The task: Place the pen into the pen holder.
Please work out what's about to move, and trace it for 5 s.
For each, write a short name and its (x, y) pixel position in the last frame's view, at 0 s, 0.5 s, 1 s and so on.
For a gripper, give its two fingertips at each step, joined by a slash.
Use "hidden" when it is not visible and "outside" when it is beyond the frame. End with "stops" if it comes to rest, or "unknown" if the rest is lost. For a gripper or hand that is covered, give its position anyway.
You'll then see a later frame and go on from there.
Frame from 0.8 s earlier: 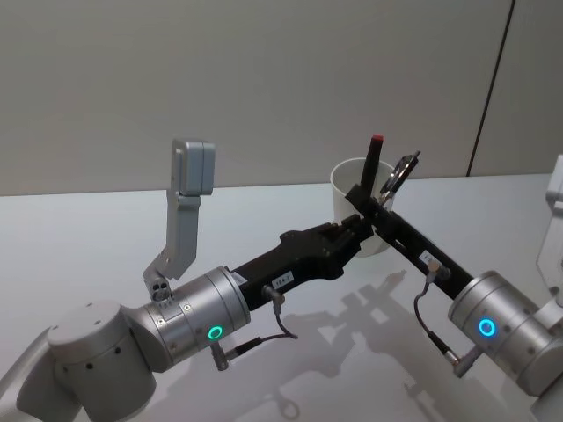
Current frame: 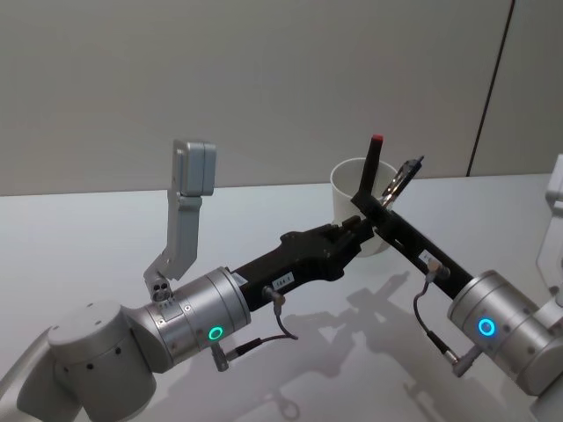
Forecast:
black click pen: (378, 210) (374, 208) (370, 200) (378, 188) (400, 169) (412, 149) (415, 131) (416, 116) (406, 114) (399, 116) (391, 130)
robot's left gripper: (362, 227)/(369, 229) (360, 224)/(373, 228) (353, 220)/(387, 232) (347, 219)/(391, 235) stops
robot's right gripper: (361, 194)/(367, 197) (370, 180)/(374, 185) (370, 161)/(375, 167) (377, 151)/(381, 157) (404, 130)/(408, 135) (419, 105)/(425, 110) (420, 87)/(426, 91) (415, 80)/(421, 84) (403, 78)/(410, 81) (396, 77)/(404, 79) (388, 84)/(396, 84)

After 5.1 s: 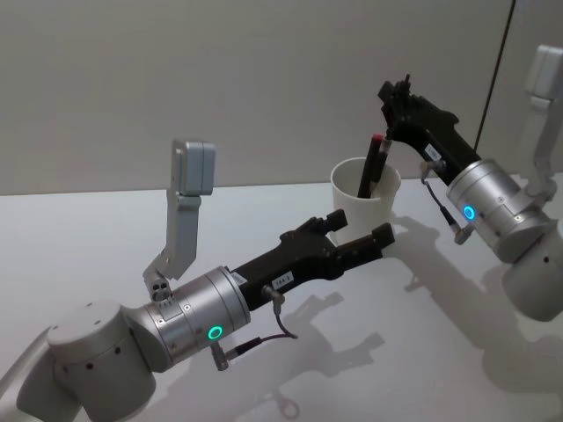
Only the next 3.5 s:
black click pen: (390, 134) (382, 164) (378, 173) (375, 183) stops
robot's left gripper: (347, 219)/(391, 235) (347, 219)/(391, 235) (347, 219)/(391, 235) (347, 219)/(391, 235) (343, 218)/(388, 234) (308, 203)/(358, 224) (270, 180)/(323, 205) (240, 155)/(296, 183)
robot's right gripper: (386, 86)/(394, 86) (372, 94)/(392, 91) (357, 99)/(402, 92) (361, 95)/(413, 87) (381, 94)/(434, 87) (397, 125)/(452, 114) (418, 165)/(476, 150) (433, 194)/(493, 175)

